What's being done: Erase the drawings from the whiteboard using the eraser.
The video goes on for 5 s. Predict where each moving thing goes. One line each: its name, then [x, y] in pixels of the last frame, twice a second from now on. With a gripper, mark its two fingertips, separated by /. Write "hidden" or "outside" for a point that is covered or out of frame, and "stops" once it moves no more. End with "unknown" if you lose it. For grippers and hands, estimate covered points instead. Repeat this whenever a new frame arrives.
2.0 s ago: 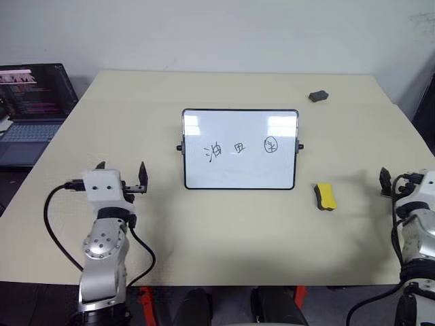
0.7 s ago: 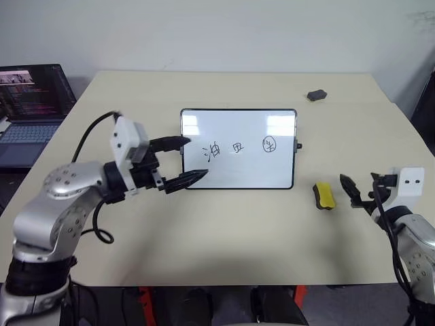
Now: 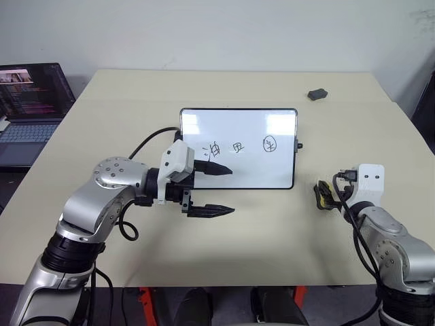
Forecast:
yellow and black eraser: [324, 196] [324, 196] [324, 196] [319, 193] [295, 179] [261, 162] [234, 161] [208, 160] [209, 167] [210, 163] [220, 140]
left gripper: [233, 173]/[235, 210] [231, 172]/[234, 209] [230, 170]/[234, 206] [221, 166]/[228, 199] [185, 160]/[200, 186] [152, 156]/[175, 175] [160, 154]/[181, 174] [167, 153]/[188, 173] [166, 154]/[186, 174] [165, 156]/[185, 175] [164, 157]/[184, 176]
right gripper: [319, 181]/[349, 179] [313, 183]/[342, 181] [310, 185]/[336, 184] [309, 183]/[325, 182] [281, 173]/[296, 167] [243, 158]/[258, 149] [221, 160]/[233, 150] [199, 162]/[207, 151] [199, 170]/[207, 157] [201, 165]/[209, 153] [211, 141]/[220, 129]

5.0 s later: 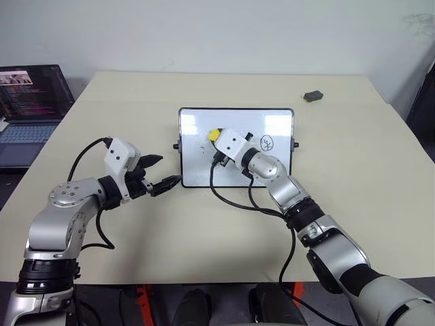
yellow and black eraser: [220, 140] [210, 154] [215, 133] [210, 138] [204, 148] [209, 154] [256, 181] [271, 177] [241, 138] [229, 156] [232, 144]
left gripper: [164, 157]/[184, 176] [162, 162]/[182, 181] [163, 165]/[182, 183] [163, 166]/[183, 184] [164, 166]/[184, 184] [164, 166]/[184, 184] [182, 158]/[202, 179] [192, 152]/[209, 175] [191, 150]/[207, 173] [189, 155]/[205, 177] [189, 156]/[205, 178]
right gripper: [211, 141]/[220, 129] [201, 156]/[208, 144] [206, 133]/[213, 121] [201, 139]/[208, 126] [195, 149]/[201, 137] [196, 154]/[205, 143] [240, 178]/[253, 169] [255, 174]/[268, 166] [229, 134]/[241, 126] [219, 155]/[229, 146] [221, 142]/[232, 134]

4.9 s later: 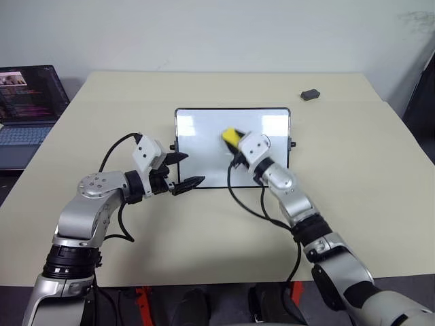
yellow and black eraser: [235, 141] [223, 158] [233, 155] [271, 180] [290, 173] [289, 141] [271, 140] [256, 160] [269, 133] [243, 162] [271, 133]
left gripper: [189, 156]/[205, 177] [190, 157]/[206, 179] [190, 158]/[207, 179] [205, 151]/[222, 174] [219, 148]/[236, 171] [226, 142]/[243, 167] [227, 143]/[244, 166] [222, 143]/[239, 166] [218, 147]/[236, 169] stops
right gripper: [224, 139]/[235, 130] [211, 156]/[222, 147] [219, 152]/[232, 143] [256, 177]/[269, 169] [276, 167]/[290, 160] [276, 134]/[291, 129] [260, 133]/[274, 129] [243, 154]/[256, 149] [259, 127]/[273, 123] [231, 158]/[243, 151] [260, 127]/[274, 123]

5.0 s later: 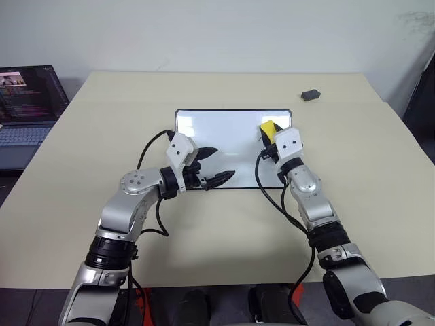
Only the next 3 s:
yellow and black eraser: [271, 133] [249, 157] [269, 149] [307, 180] [328, 194] [331, 197] [329, 198]
left gripper: [218, 149]/[236, 171] [219, 149]/[237, 171] [224, 151]/[240, 175] [246, 160]/[256, 191] [265, 175]/[270, 211] [271, 184]/[273, 220] [268, 183]/[272, 219]
right gripper: [260, 127]/[274, 123] [237, 152]/[250, 146] [257, 143]/[271, 139] [293, 174]/[309, 171] [317, 186]/[332, 184] [319, 187]/[337, 185] [314, 188]/[341, 185]

